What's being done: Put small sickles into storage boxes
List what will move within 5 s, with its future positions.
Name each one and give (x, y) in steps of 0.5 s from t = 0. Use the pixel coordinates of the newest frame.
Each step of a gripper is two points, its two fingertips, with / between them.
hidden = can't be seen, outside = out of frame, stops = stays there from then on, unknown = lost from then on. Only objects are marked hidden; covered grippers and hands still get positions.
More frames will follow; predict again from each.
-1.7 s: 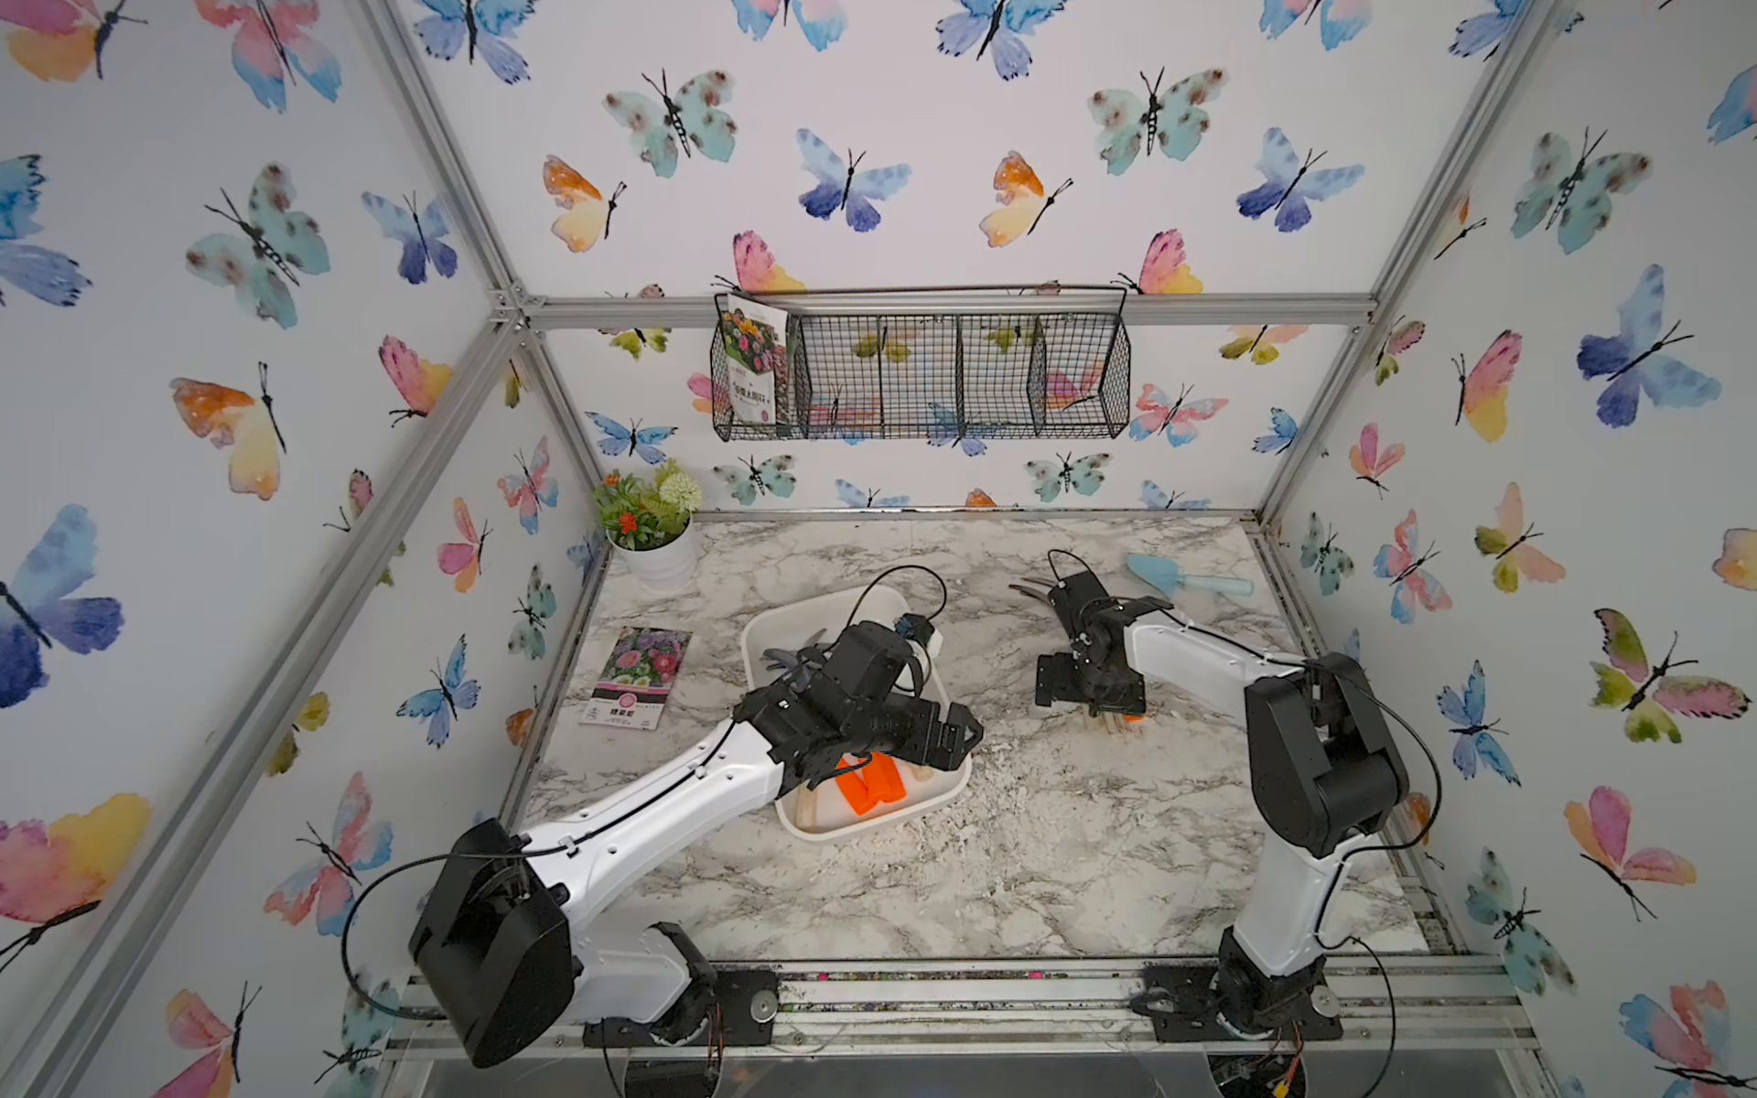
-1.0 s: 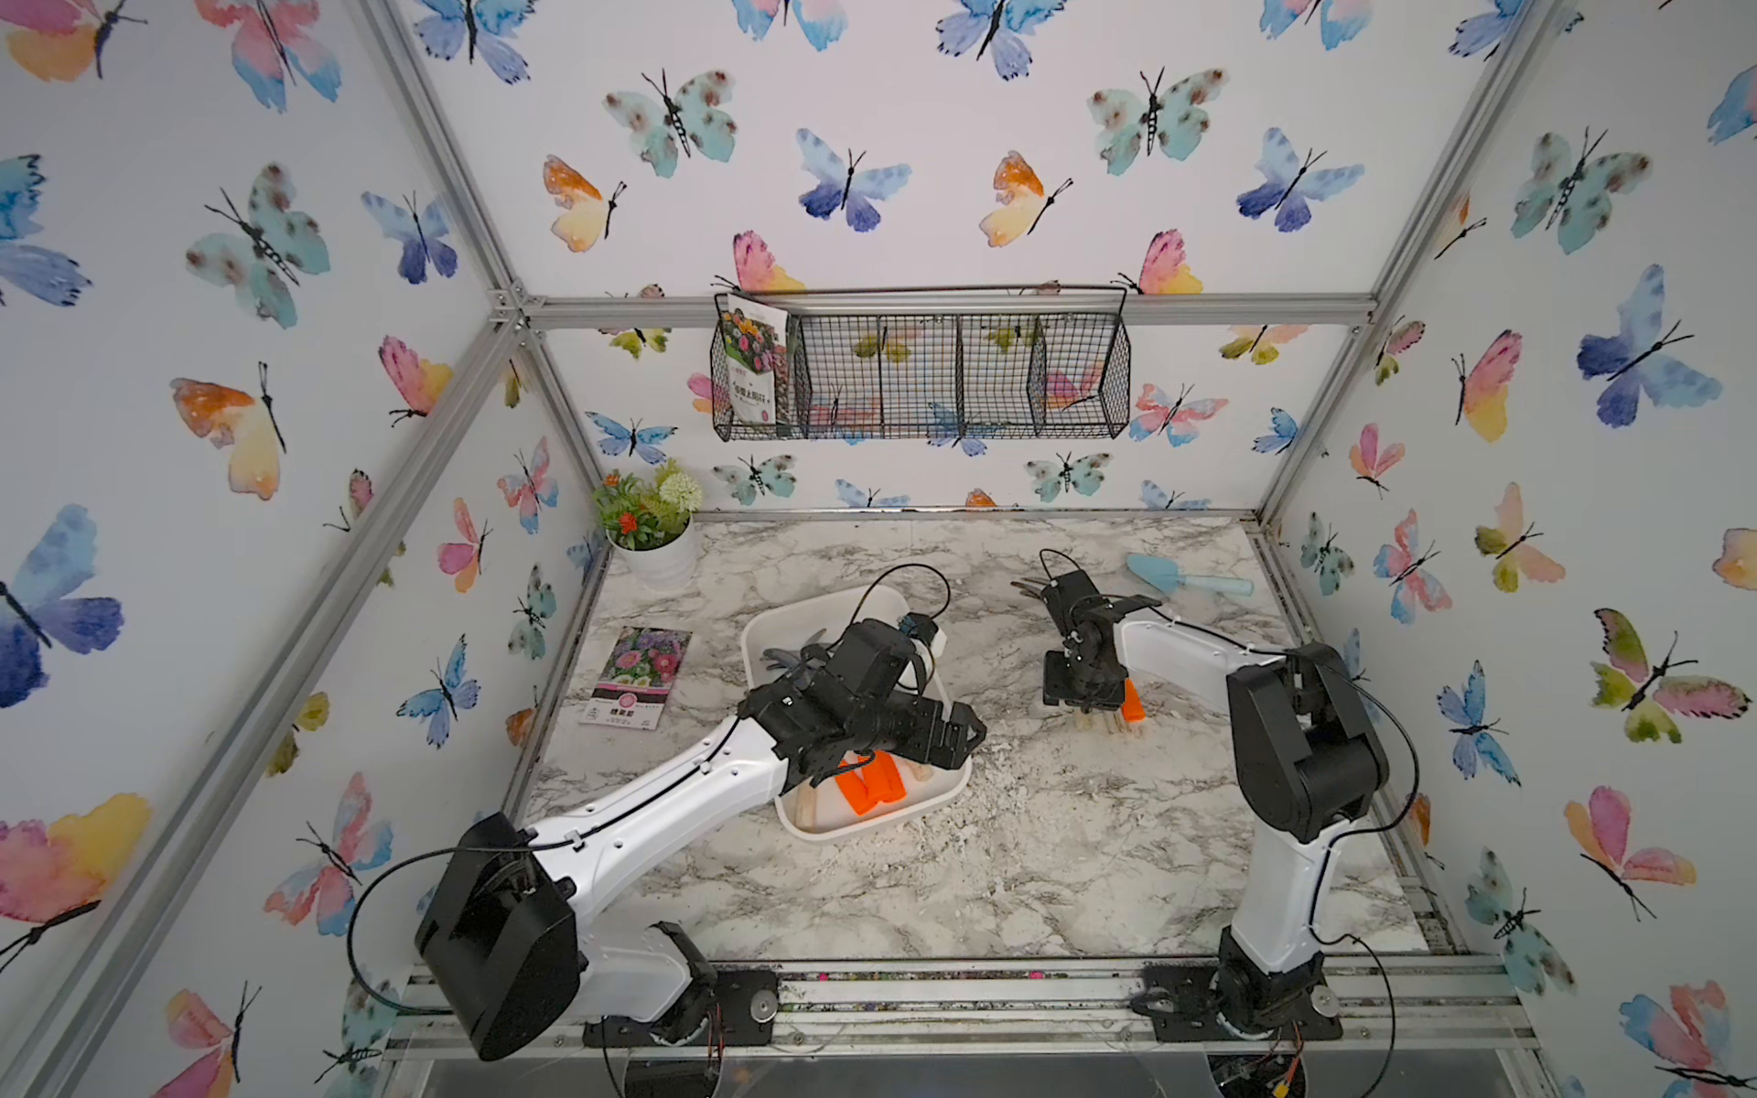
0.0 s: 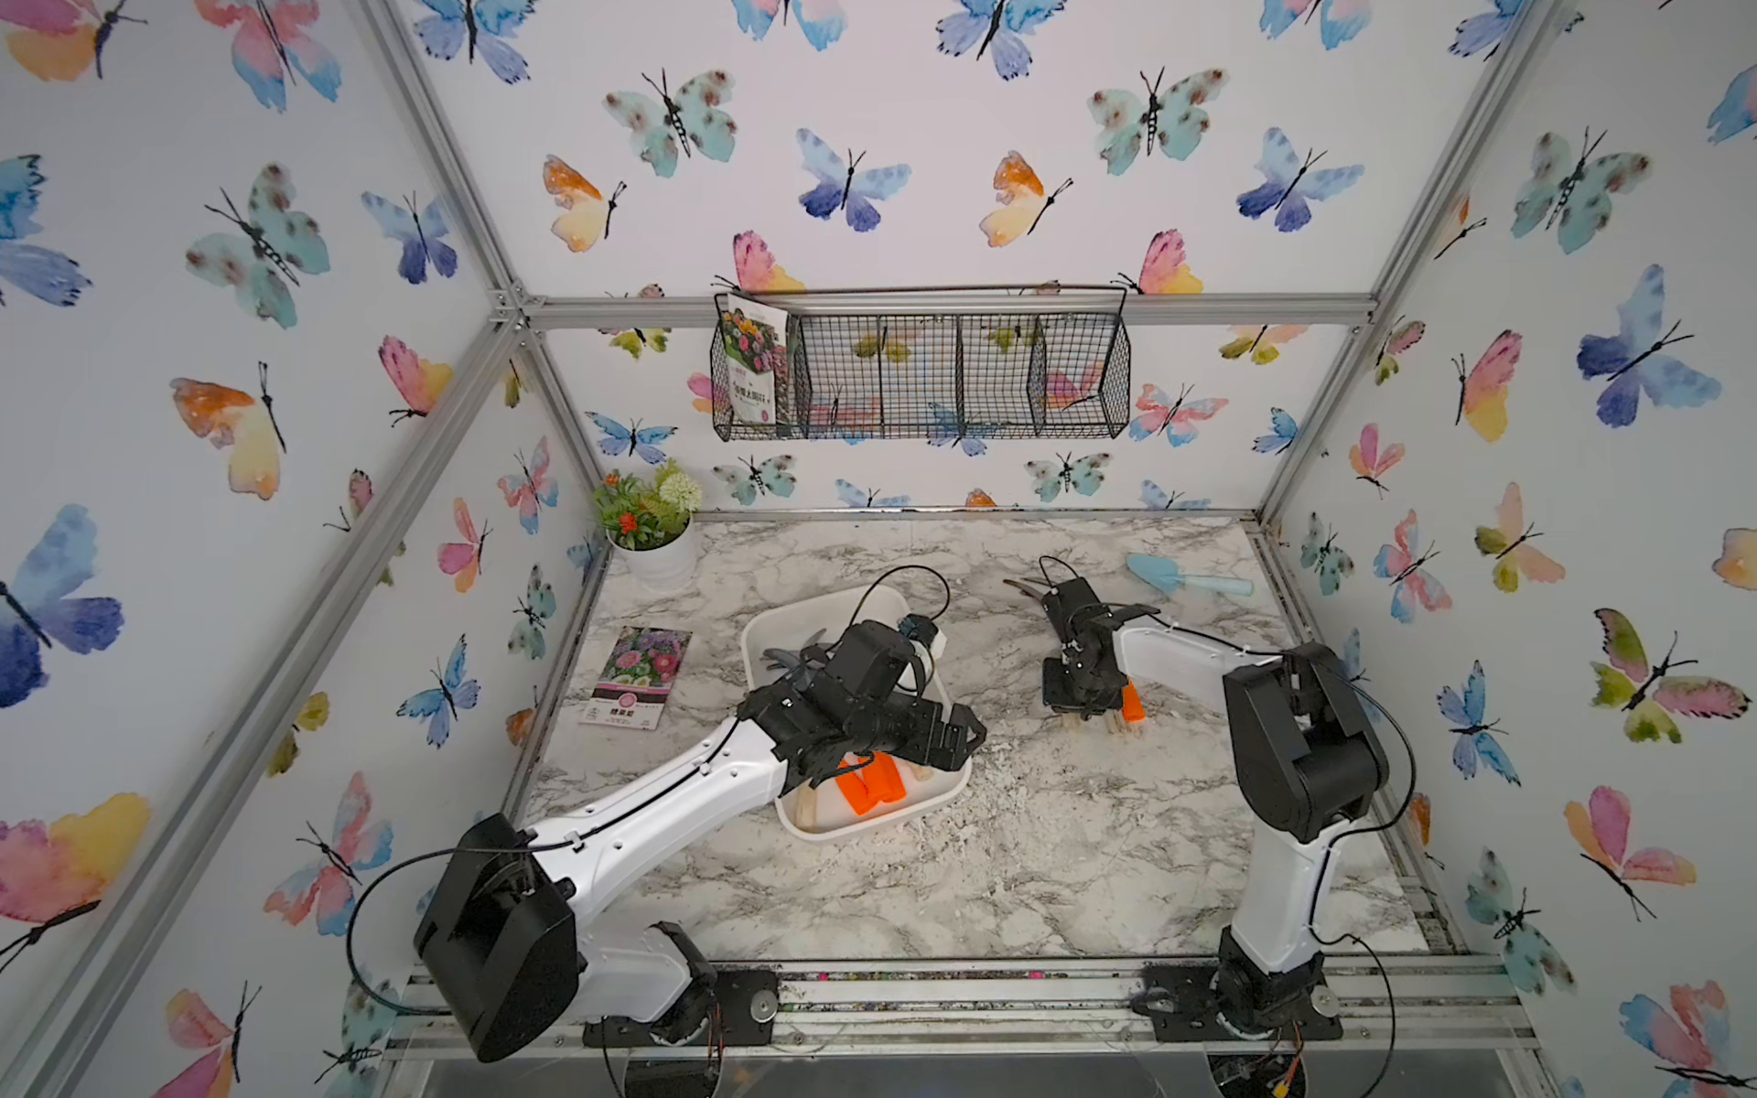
wooden-handled sickle: (1065, 648) (1047, 644) (1029, 639) (992, 643) (927, 658) (889, 695) stops
robot's left gripper: (916, 714)/(982, 734) (912, 710)/(978, 731) (899, 708)/(966, 728) (869, 720)/(938, 740) (826, 742)/(898, 756) (794, 765)/(867, 774) (786, 770)/(860, 778) (794, 759)/(869, 768) (822, 736)/(896, 746) (869, 733)/(939, 746) (916, 722)/(981, 740)
robot's right gripper: (1058, 706)/(1074, 707) (1063, 709)/(1078, 711) (1049, 709)/(1065, 710) (1000, 707)/(1016, 707) (947, 729)/(964, 727) (922, 760)/(938, 756) (922, 761)/(938, 757) (894, 754)/(956, 739) (916, 708)/(986, 698) (983, 707)/(1052, 703) (1025, 706)/(1094, 705)

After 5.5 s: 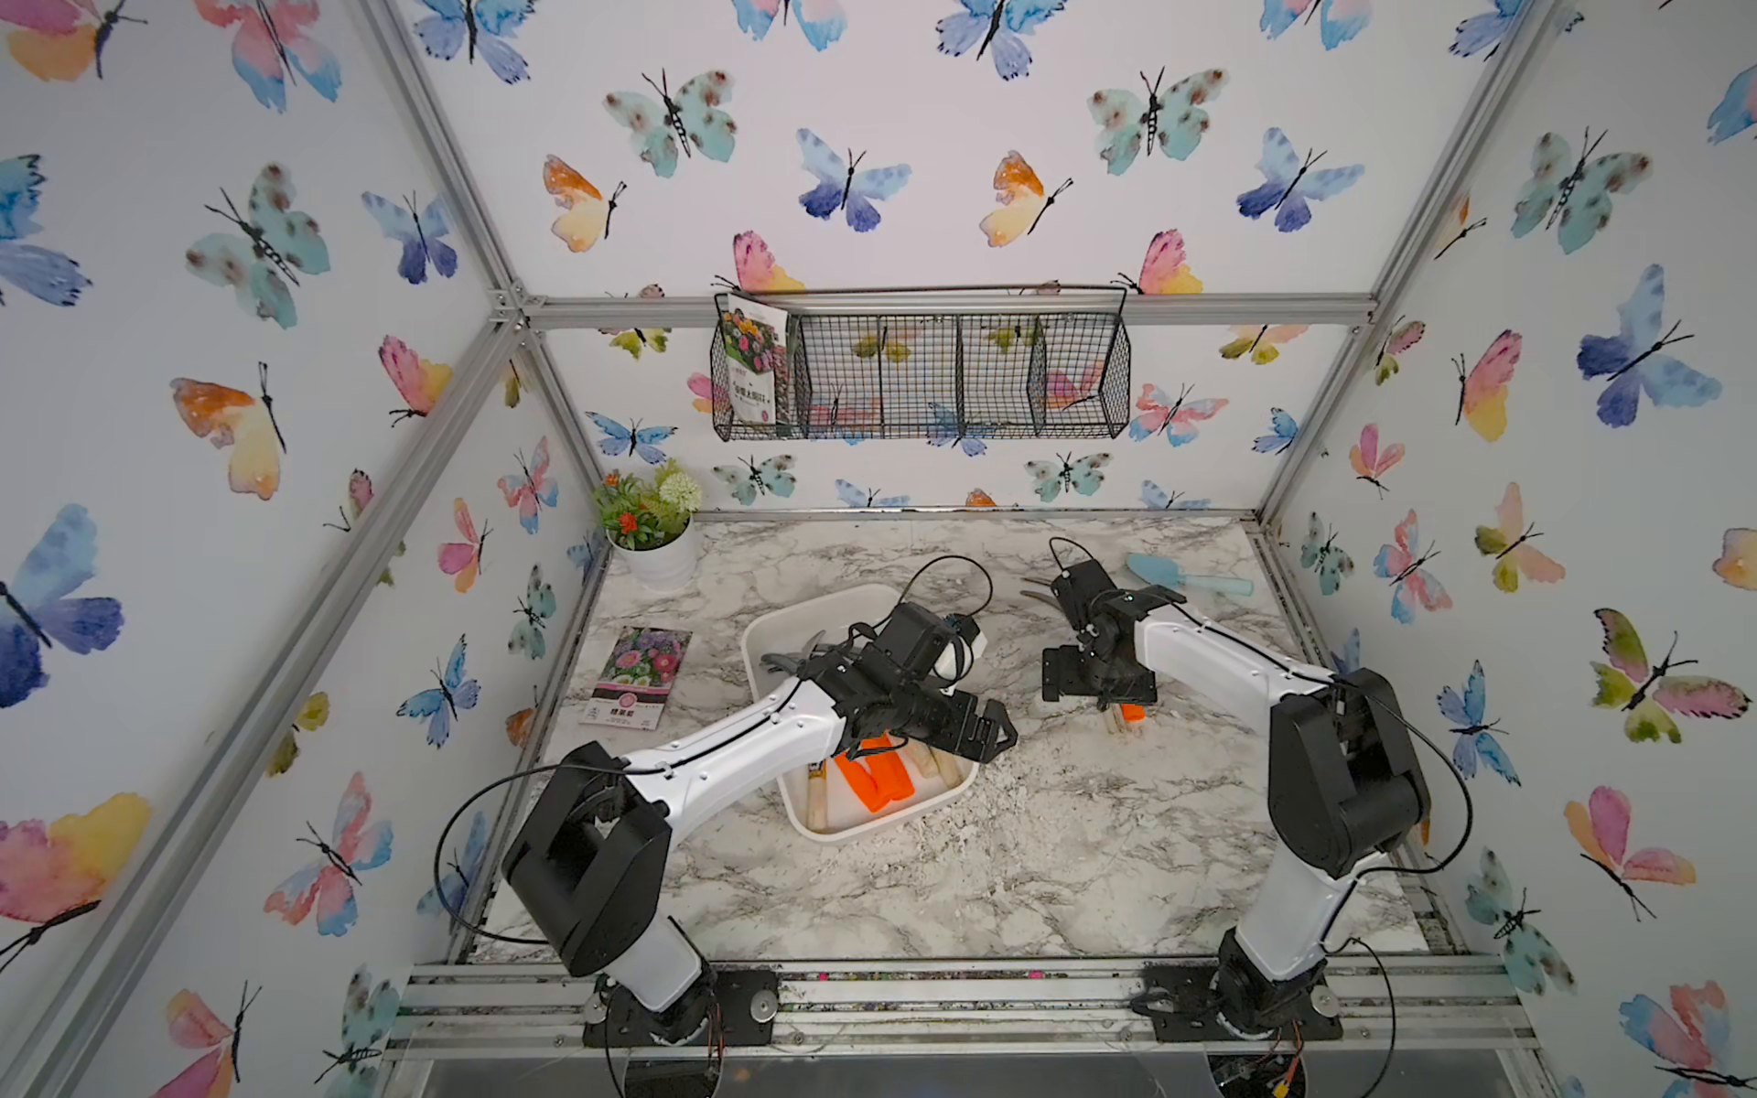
wooden-handled sickle: (1082, 651) (1081, 650) (1078, 649) (1075, 648) (1058, 650) (1034, 648) (987, 636) (918, 656) (859, 688) (837, 713) (837, 720)
robot's left gripper: (951, 717)/(1013, 737) (967, 713)/(1026, 733) (966, 714)/(1026, 734) (962, 717)/(1022, 737) (942, 727)/(1002, 747) (919, 732)/(981, 754) (891, 744)/(955, 766) (852, 765)/(918, 783) (810, 787)/(878, 801) (777, 800)/(848, 811) (773, 802)/(845, 812)
robot's right gripper: (1055, 692)/(1123, 695) (1058, 700)/(1115, 703) (1069, 708)/(1084, 709) (1067, 708)/(1082, 709) (1064, 715)/(1079, 717) (1041, 716)/(1056, 717) (999, 710)/(1015, 709) (939, 733)/(955, 730) (886, 754)/(902, 750) (858, 762)/(873, 759) (847, 768)/(875, 760)

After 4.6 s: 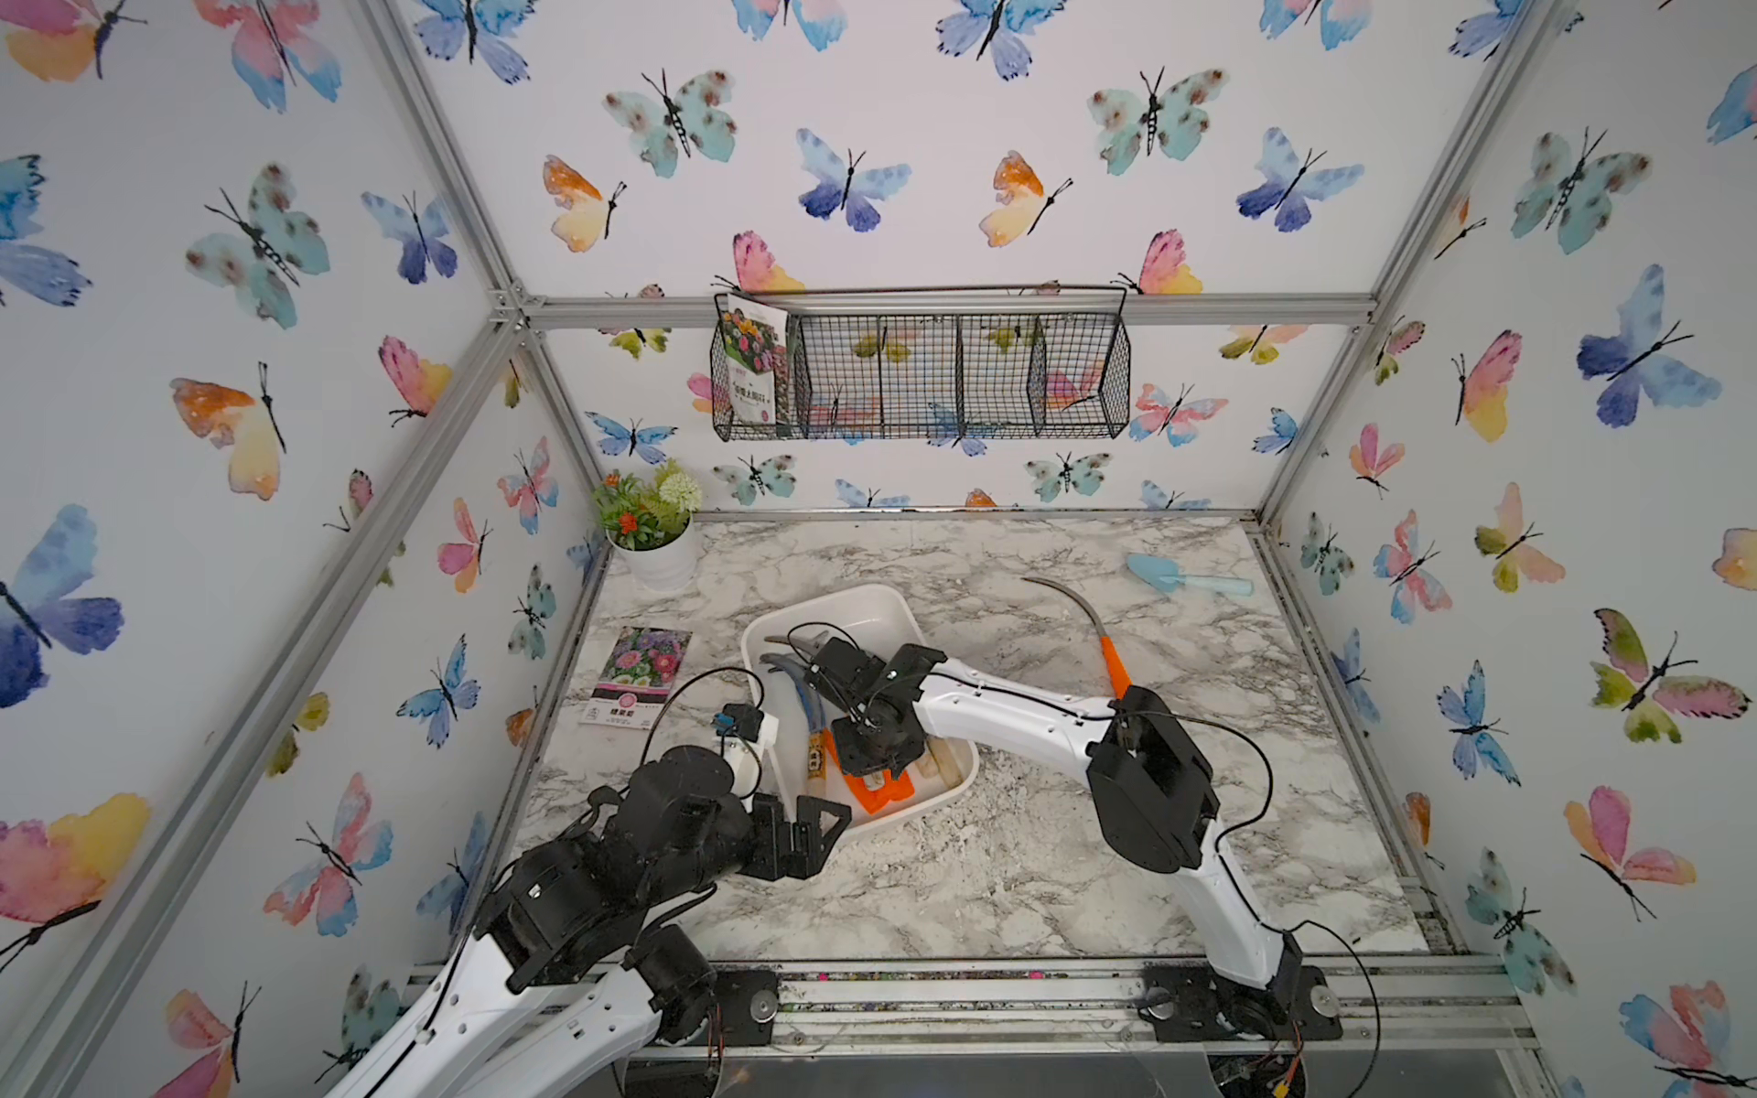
robot's left gripper: (776, 802)/(846, 812) (775, 801)/(847, 810) (795, 780)/(867, 790) (836, 757)/(906, 772) (890, 723)/(958, 742) (939, 699)/(1002, 720) (981, 683)/(1040, 704) (1001, 680)/(1057, 699) (997, 681)/(1050, 697) (990, 689)/(1044, 704) (985, 689)/(1039, 704)
robot's right gripper: (856, 764)/(872, 760) (847, 768)/(876, 760) (839, 750)/(907, 732) (889, 711)/(958, 701) (960, 684)/(1029, 681) (1015, 673)/(1082, 676) (1067, 671)/(1133, 679) (1094, 699)/(1140, 707) (1107, 704)/(1130, 708) stops

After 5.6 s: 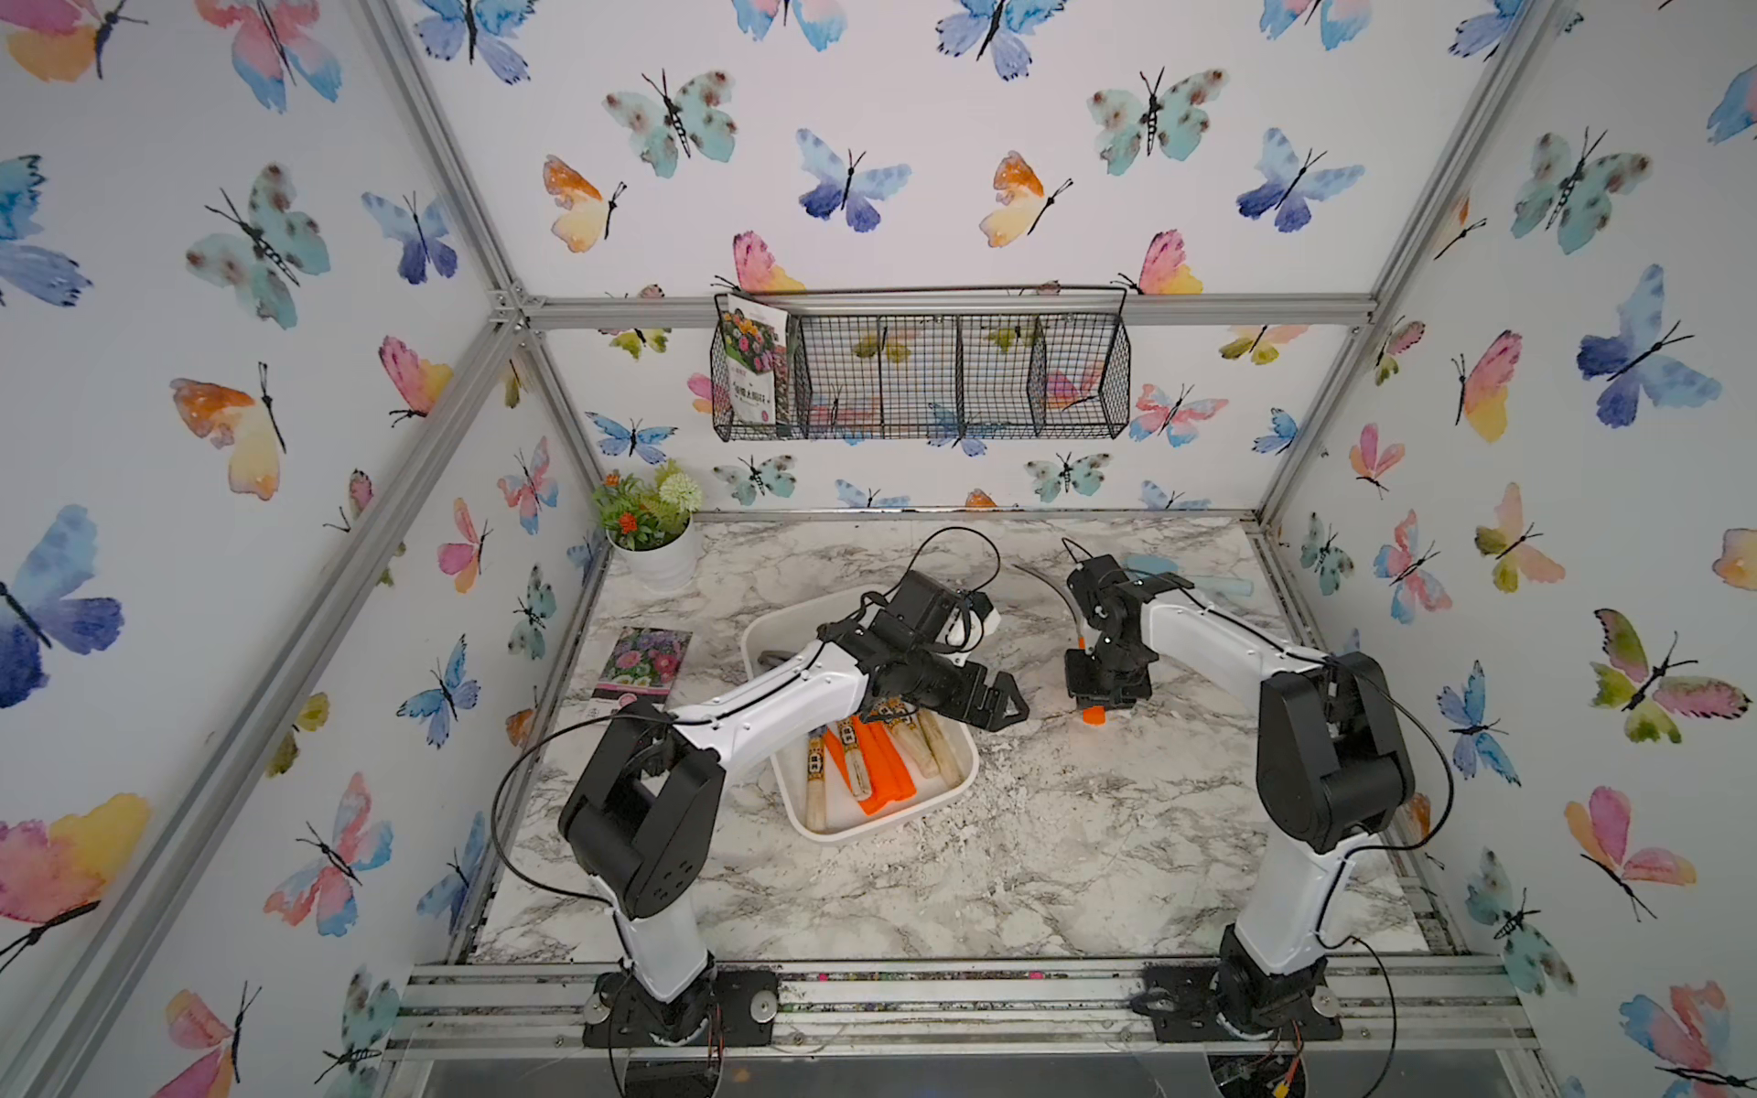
orange-handled sickle: (1073, 634) (1013, 623) (949, 635) (901, 664) (893, 693) (899, 703) stops
robot's left gripper: (968, 694)/(1024, 711) (935, 706)/(995, 726) (893, 725)/(956, 747) (848, 754)/(914, 775) (822, 768)/(889, 787) (810, 766)/(880, 782) (770, 716)/(842, 718) (729, 684)/(799, 675) (667, 691)/(737, 669) (655, 675)/(726, 661) (668, 682)/(738, 674)
robot's right gripper: (1080, 706)/(1099, 707) (1028, 695)/(1048, 694) (966, 705)/(985, 703) (917, 737)/(937, 732) (926, 756)/(946, 750) (896, 742)/(947, 727) (927, 701)/(994, 687) (1060, 640)/(1128, 642) (1130, 658)/(1198, 664) (1137, 663)/(1205, 667) (1150, 658)/(1220, 666)

